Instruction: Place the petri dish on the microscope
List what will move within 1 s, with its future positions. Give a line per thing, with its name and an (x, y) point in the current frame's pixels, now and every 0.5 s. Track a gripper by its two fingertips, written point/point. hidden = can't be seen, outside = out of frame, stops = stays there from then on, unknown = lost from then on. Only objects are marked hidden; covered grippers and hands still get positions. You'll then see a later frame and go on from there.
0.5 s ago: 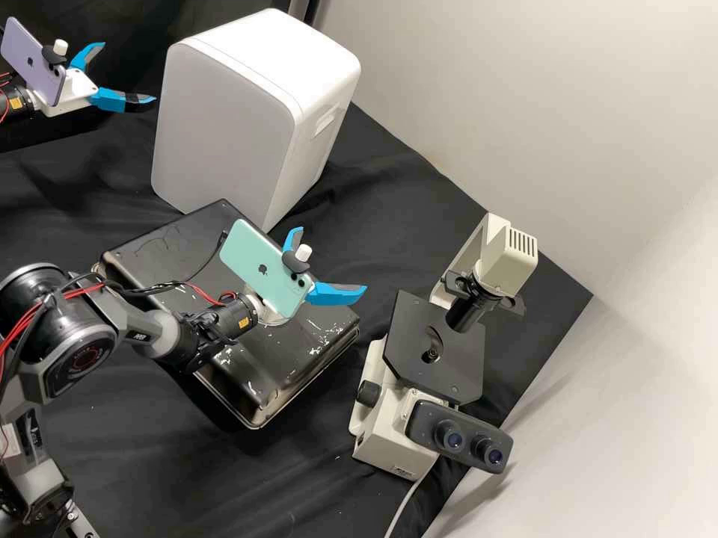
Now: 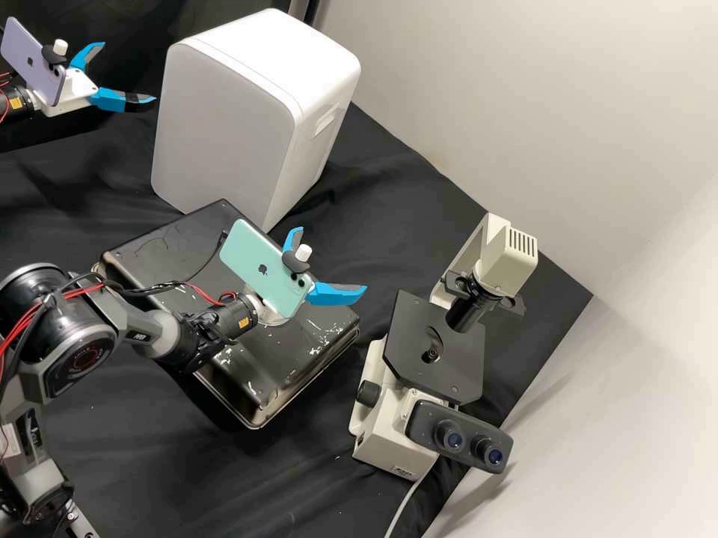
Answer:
left gripper: (105, 44)/(157, 99) (117, 57)/(158, 117) (121, 102)/(140, 172)

